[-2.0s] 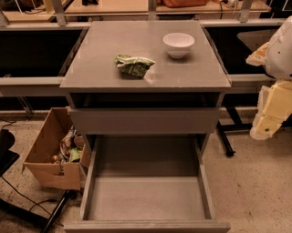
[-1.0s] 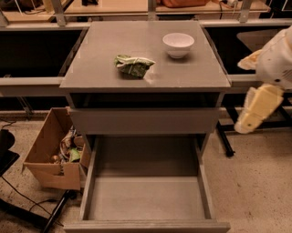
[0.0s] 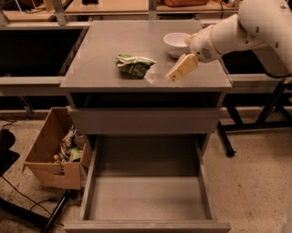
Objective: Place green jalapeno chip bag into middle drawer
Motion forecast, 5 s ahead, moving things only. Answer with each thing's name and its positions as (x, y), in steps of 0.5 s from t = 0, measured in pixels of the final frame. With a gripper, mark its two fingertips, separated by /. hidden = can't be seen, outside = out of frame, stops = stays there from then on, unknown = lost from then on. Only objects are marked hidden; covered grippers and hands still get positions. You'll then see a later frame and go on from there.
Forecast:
green jalapeno chip bag: (134, 66) (134, 66) (134, 66) (134, 66) (132, 66) (135, 65) (147, 68) (166, 83) (181, 109) (189, 149) (195, 169)
robot gripper: (169, 79)/(185, 40) (144, 74)/(162, 37) (130, 73)/(143, 47) (121, 73)/(128, 59) (122, 68)/(127, 61) (125, 65)/(129, 59) (136, 67)/(139, 60) (155, 82)/(159, 72) (171, 106)/(175, 95) (181, 148)/(185, 139) (191, 167)/(195, 161)

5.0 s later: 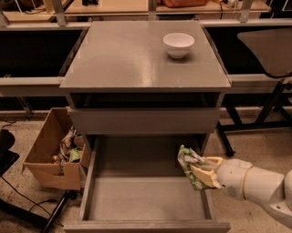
green jalapeno chip bag: (195, 169) (192, 174) (179, 169) (163, 166) (156, 175) (155, 177) (155, 177) (156, 173) (154, 171) stops
robot gripper: (191, 167)/(195, 161) (189, 172)/(193, 165) (175, 167)/(179, 162) (160, 165)/(164, 160) (152, 174)/(155, 169) (151, 175)/(154, 170) (151, 175)/(154, 170) (148, 181)/(157, 165) (149, 188)/(164, 159) (150, 189)/(163, 155) (165, 192)/(172, 153)

